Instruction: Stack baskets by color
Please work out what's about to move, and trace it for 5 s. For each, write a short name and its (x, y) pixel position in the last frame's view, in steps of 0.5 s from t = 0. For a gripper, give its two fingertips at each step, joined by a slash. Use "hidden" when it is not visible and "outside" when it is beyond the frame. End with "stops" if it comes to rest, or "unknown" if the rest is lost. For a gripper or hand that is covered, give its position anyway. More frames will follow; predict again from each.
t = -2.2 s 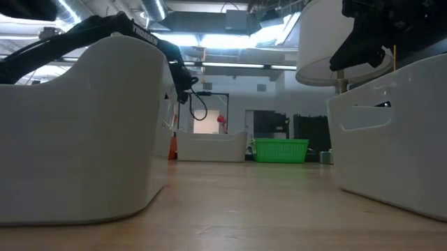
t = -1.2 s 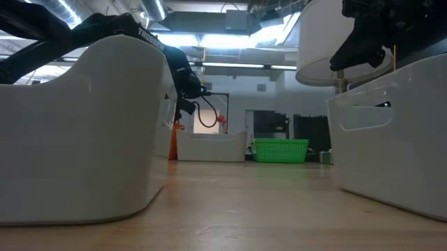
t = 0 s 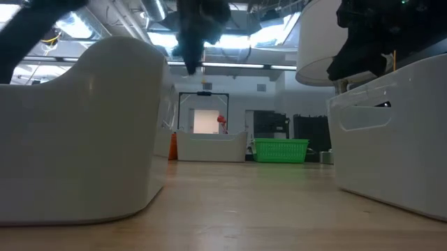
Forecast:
green plastic basket: hidden hidden (150, 148) (217, 151) (217, 151) (222, 148) (235, 141) (249, 133) (282, 79) (279, 102) (279, 117)
robot's left gripper: (193, 73)/(195, 71) (106, 71)/(107, 69) (174, 137)/(177, 134) (207, 88)/(209, 83) (177, 90)/(178, 87) (131, 75)/(134, 76) stops
robot's right gripper: (329, 74)/(330, 79) (330, 74)/(330, 79) (330, 74)/(330, 79) (326, 72)/(326, 75) (265, 86)/(265, 88) (219, 123)/(218, 122) (221, 152)/(219, 150) (242, 138)/(242, 137) (277, 88)/(277, 87) (276, 105)/(276, 105) (273, 115)/(273, 115)

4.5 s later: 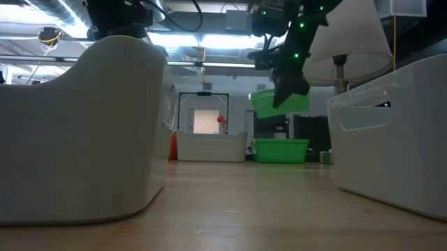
green plastic basket: (279, 102) (279, 117) (281, 129) (282, 138) (281, 147) (281, 147) (281, 147) (281, 147) (281, 147) (281, 147) hidden
white plastic bin: (416, 138) (416, 138) (416, 138) (416, 138) (416, 138) (416, 138) (416, 138) (413, 138) (395, 139) (353, 146) (309, 146)
robot's left gripper: (131, 76)/(133, 76) (131, 76)/(133, 76) (131, 76)/(133, 76) (131, 76)/(133, 77) (131, 76)/(133, 77) (131, 76)/(133, 77) (135, 74)/(138, 75) (136, 73)/(139, 74) (137, 73)/(139, 74) (139, 73)/(142, 74) (157, 81)/(160, 81)
robot's right gripper: (276, 105)/(276, 105) (273, 115)/(273, 115) (276, 129)/(276, 129) (276, 130)/(276, 128) (267, 122)/(268, 122) (289, 115)/(288, 120) (346, 111)/(343, 114) (427, 91)/(412, 99) (397, 165)/(392, 165) (294, 141)/(293, 140) (261, 94)/(262, 93)

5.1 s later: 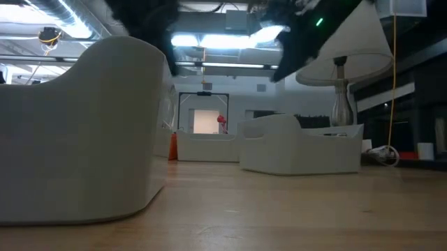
white plastic bin: (300, 146) (300, 146) (300, 146) (298, 145) (297, 145) (249, 86) (208, 53) (204, 102) (212, 113) (215, 112) (212, 116)
robot's left gripper: (179, 74)/(181, 73) (253, 84)/(255, 82) (275, 108)/(282, 105) (268, 129)/(277, 128) (267, 155)/(269, 155) (238, 49)/(238, 49) (206, 51)/(206, 51) (208, 106)/(208, 106) (218, 115)/(218, 115) (218, 113)/(218, 113) (213, 115)/(213, 115)
robot's right gripper: (273, 81)/(274, 81) (333, 56)/(334, 57) (357, 83)/(357, 83) (361, 90)/(362, 91) stops

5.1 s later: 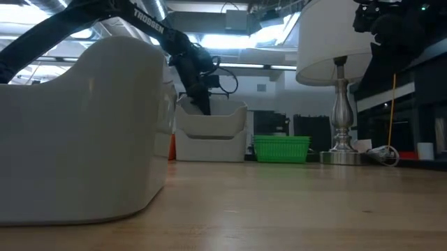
white plastic bin: (211, 117) (213, 125) (216, 132) (218, 132) (218, 131) (217, 140) stops
robot's left gripper: (211, 118)/(211, 118) (212, 121)/(212, 121) (212, 132)/(212, 132) (214, 132)/(215, 132) (210, 131)/(210, 130) (215, 109)/(216, 107) (206, 135)/(204, 133) (208, 139)/(207, 139) (189, 110)/(189, 108) (142, 68)/(137, 61) (101, 98)/(92, 93)

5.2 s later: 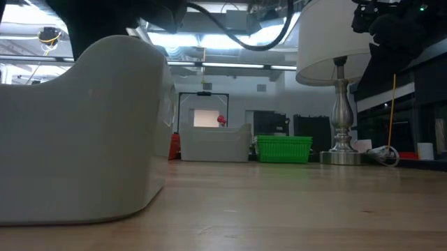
white plastic bin: (215, 140) (215, 140) (215, 140) (215, 140) (213, 140) (208, 140) (204, 140) stops
white plastic bin: (70, 136) (130, 127) (174, 115) (207, 102) (215, 99) (207, 103) (204, 113) (202, 119) (202, 119) (202, 130) (202, 132)
white plastic bin: (215, 147) (215, 147) (215, 147) (215, 147) (213, 147) (208, 147) (204, 147) stops
robot's left gripper: (101, 95)/(91, 88) (129, 144)/(120, 145) (239, 39)/(239, 40) (226, 77)/(226, 77) (223, 97)/(223, 97) (221, 93)/(221, 93) (217, 94)/(217, 94) (217, 93)/(216, 94) (223, 101)/(223, 104) (223, 113)/(223, 116) (202, 91)/(202, 90)

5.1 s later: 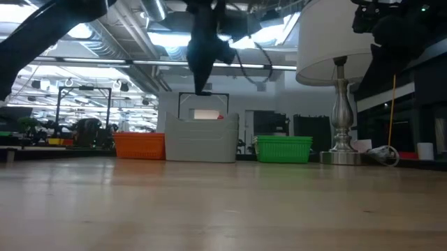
white plastic bin: (201, 140) (202, 140) (207, 140) (217, 140) stops
white plastic bin: (202, 132) (202, 132) (207, 132) (217, 132) stops
white plastic bin: (201, 147) (202, 147) (206, 147) (217, 147) stops
robot's left gripper: (200, 93)/(200, 93) (228, 121)/(228, 121) (241, 125)/(241, 125) (246, 116)/(246, 116) (234, 118)/(234, 118) (221, 144)/(221, 144) (214, 144)/(214, 144) (210, 145)/(210, 145) (204, 97)/(204, 97) (161, 52)/(161, 52) (144, 51)/(144, 51)
robot's right gripper: (360, 92)/(361, 92) (361, 92)/(362, 92) (361, 92)/(361, 92) (361, 92)/(361, 92) (361, 92)/(362, 92) (361, 92)/(362, 92) (361, 92)/(361, 92) (361, 92)/(362, 92) (361, 92)/(361, 92) (368, 82)/(367, 83) (370, 12)/(366, 15)

